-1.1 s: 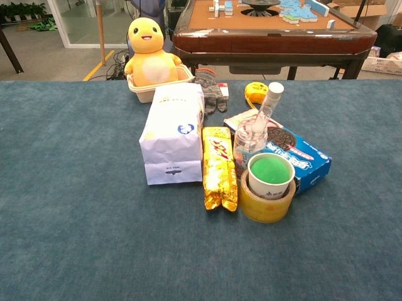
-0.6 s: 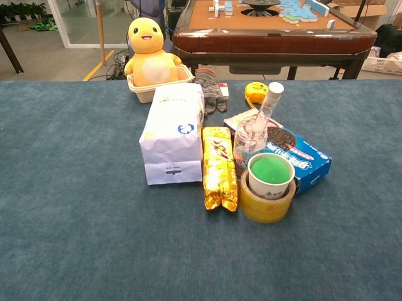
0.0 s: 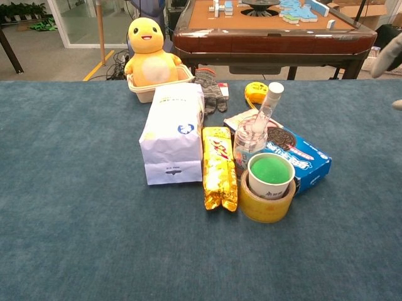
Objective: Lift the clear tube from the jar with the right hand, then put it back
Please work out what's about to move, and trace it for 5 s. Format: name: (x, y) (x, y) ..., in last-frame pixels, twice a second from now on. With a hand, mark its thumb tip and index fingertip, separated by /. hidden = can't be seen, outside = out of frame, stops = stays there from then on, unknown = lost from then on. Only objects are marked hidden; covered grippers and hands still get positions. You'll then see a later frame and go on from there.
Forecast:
clear tube with white cap: (259, 127) (259, 127) (259, 127) (259, 127) (259, 127) (258, 126) (260, 111) (279, 64) (319, 43) (335, 52) (349, 55)
right robot hand: (393, 105)/(374, 76) (310, 122)/(298, 101) (274, 130)/(263, 106) (261, 134)/(254, 118) (260, 135)/(253, 121) (257, 134)/(251, 121) (257, 120)/(253, 109) (276, 72)/(271, 65) (321, 45)/(315, 39) (332, 60)/(328, 51) (345, 64)/(342, 55)

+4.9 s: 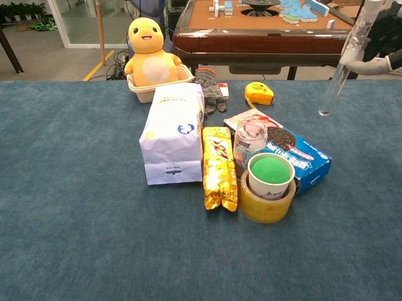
clear tube with white cap: (350, 55) (342, 58) (342, 58) (343, 59) (338, 57) (316, 50) (281, 56) (262, 80) (256, 107) (254, 117) (254, 117)
right robot hand: (346, 65)/(343, 55) (341, 62)/(337, 53) (341, 62)/(336, 54) (341, 64)/(337, 55) (338, 61)/(332, 54) (318, 52)/(311, 47) (282, 59)/(277, 52) (261, 84)/(261, 71) (258, 109)/(255, 88) (301, 107)/(291, 72) (362, 93)/(351, 50)

